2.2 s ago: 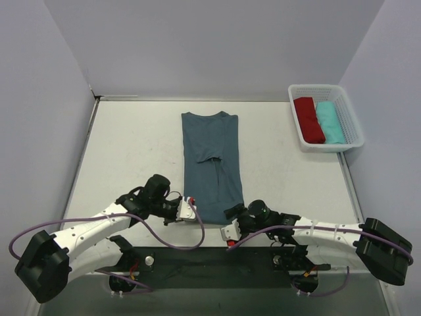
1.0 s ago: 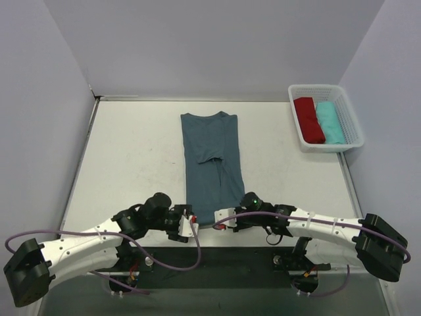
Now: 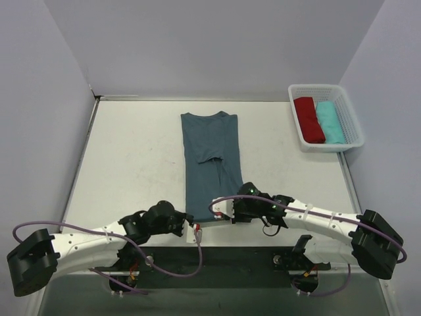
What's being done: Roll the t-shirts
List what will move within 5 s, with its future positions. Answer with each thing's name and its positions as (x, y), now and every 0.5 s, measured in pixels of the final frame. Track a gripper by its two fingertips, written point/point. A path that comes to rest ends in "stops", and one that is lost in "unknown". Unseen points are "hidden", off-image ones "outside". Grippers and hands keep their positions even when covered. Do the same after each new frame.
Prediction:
robot's left gripper: (193, 218)/(193, 218) (193, 213)/(193, 213) (194, 213)/(194, 214) (194, 204)/(194, 204) (193, 205)/(193, 206) (185, 201)/(187, 209) (197, 197)/(197, 221) (202, 198)/(201, 218) (201, 208)/(200, 209) (202, 210)/(202, 210) (205, 208)/(205, 209)
robot's right gripper: (231, 215)/(231, 214) (232, 215)/(232, 215) (234, 212)/(234, 212) (236, 202)/(235, 201) (235, 202)/(235, 202) (236, 199)/(236, 199) (235, 200)/(235, 200) (235, 200)/(235, 200) (235, 201)/(235, 201) (255, 181)/(257, 172) (245, 225)/(244, 203)

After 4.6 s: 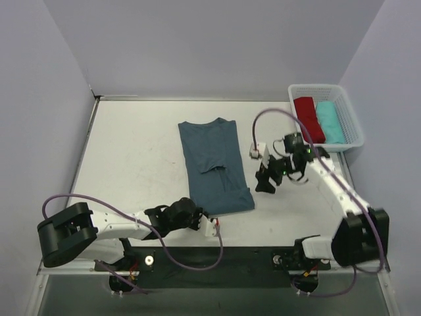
robot's left gripper: (202, 210)/(202, 210) (205, 209)/(205, 210) (206, 208)/(206, 208) (205, 206)/(205, 207) (203, 204)/(203, 204) (201, 209)/(201, 209) (197, 204)/(197, 204) (196, 202)/(196, 203) (191, 195)/(192, 199) (194, 181)/(197, 199) (206, 200)/(204, 217)
robot's right gripper: (255, 190)/(258, 177) (244, 224)/(243, 201) (241, 222)/(238, 201) (237, 206)/(236, 204) (239, 207)/(239, 205) (238, 207)/(238, 205) (235, 204)/(235, 203) (233, 204)/(233, 203) (232, 200)/(232, 200) (234, 200)/(235, 200) (232, 197)/(232, 197)

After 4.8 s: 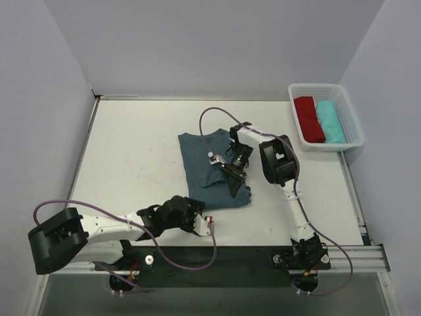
robot's left gripper: (201, 202)/(200, 220) (206, 197)/(205, 210) (205, 198)/(205, 200) (203, 200)/(203, 202) (205, 205)/(204, 207) (204, 203)/(204, 205) (204, 193)/(204, 194) (205, 193)/(204, 194) (203, 191)/(203, 192) (200, 185)/(200, 189) (192, 164)/(195, 183)
robot's right gripper: (232, 197)/(233, 197) (232, 197)/(232, 197) (234, 193)/(236, 192) (249, 209)/(249, 188) (234, 219)/(230, 198) (233, 210)/(231, 201) (236, 196)/(236, 194) (236, 190)/(236, 190) (235, 193)/(235, 192) (232, 186)/(232, 186) (232, 186)/(232, 186)

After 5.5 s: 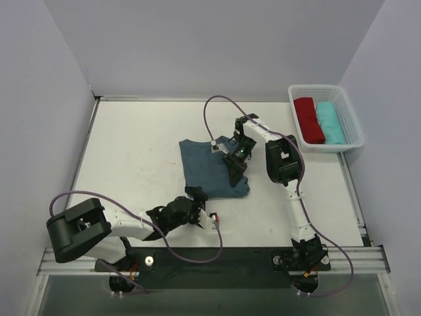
blue-grey t-shirt: (213, 169) (214, 168) (214, 167) (210, 171) (210, 174) (209, 176) (209, 178) (212, 183) (213, 186) (212, 182) (212, 182)
robot's left gripper: (200, 187)/(200, 206) (204, 180)/(204, 192) (203, 182)/(203, 192) (199, 190)/(200, 199) (199, 195)/(199, 200) (199, 199)/(199, 202) (198, 199)/(198, 202) (200, 196)/(200, 199) (197, 195)/(197, 197) (196, 189)/(196, 190) (187, 183)/(188, 186)
robot's right gripper: (232, 186)/(232, 186) (232, 186)/(233, 185) (251, 180)/(255, 168) (240, 207)/(243, 184) (233, 210)/(232, 187) (228, 199)/(227, 186) (230, 196)/(229, 193) (234, 198)/(234, 195) (232, 198)/(231, 196) (230, 192)/(230, 191) (230, 191)/(230, 190)

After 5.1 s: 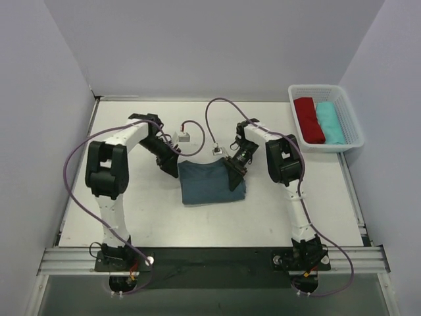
blue-grey t-shirt: (212, 182) (212, 183) (212, 183) (213, 183) (214, 180) (214, 177) (214, 186) (214, 189) (215, 190) (217, 195) (219, 183)
robot's left gripper: (177, 173)/(179, 178) (185, 183)/(188, 205) (196, 191)/(196, 213) (198, 185)/(197, 201) (198, 185)/(198, 194) (199, 187)/(199, 194) (200, 197)/(200, 205) (200, 199)/(200, 206) (201, 197)/(201, 200) (200, 196)/(200, 197) (203, 179)/(203, 180)
robot's right gripper: (231, 190)/(231, 190) (231, 192)/(232, 192) (231, 192)/(231, 192) (230, 192)/(231, 192) (228, 188)/(233, 187) (248, 193)/(253, 170) (238, 211)/(237, 187) (232, 211)/(229, 190) (232, 196)/(231, 193) (232, 195)/(232, 192) (232, 184)/(232, 183)

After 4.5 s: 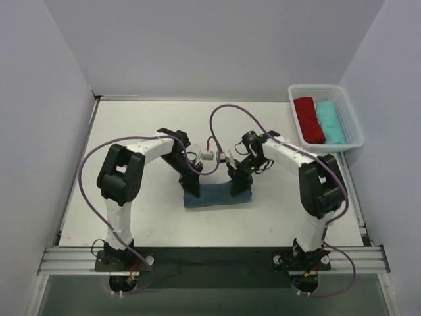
blue-grey t-shirt: (217, 195) (220, 182) (222, 184) (224, 186) (226, 185) (229, 185) (233, 186) (232, 188) (232, 191) (232, 193) (231, 195)
robot's left gripper: (199, 195)/(199, 197) (203, 179)/(203, 179) (196, 171)/(200, 172) (189, 154)/(196, 167) (201, 173)/(206, 193) (212, 178)/(215, 195) (218, 179)/(218, 189) (219, 182)/(218, 191) (220, 187)/(220, 194) (218, 190)/(218, 196) (217, 191)/(217, 198)
robot's right gripper: (232, 194)/(231, 192) (232, 183)/(232, 182) (236, 185)/(236, 184) (237, 186)/(237, 186) (238, 186)/(239, 187) (239, 185)/(240, 186) (241, 181)/(244, 184) (265, 173)/(275, 160) (257, 191)/(269, 169) (251, 212)/(255, 187) (239, 218)/(237, 195)

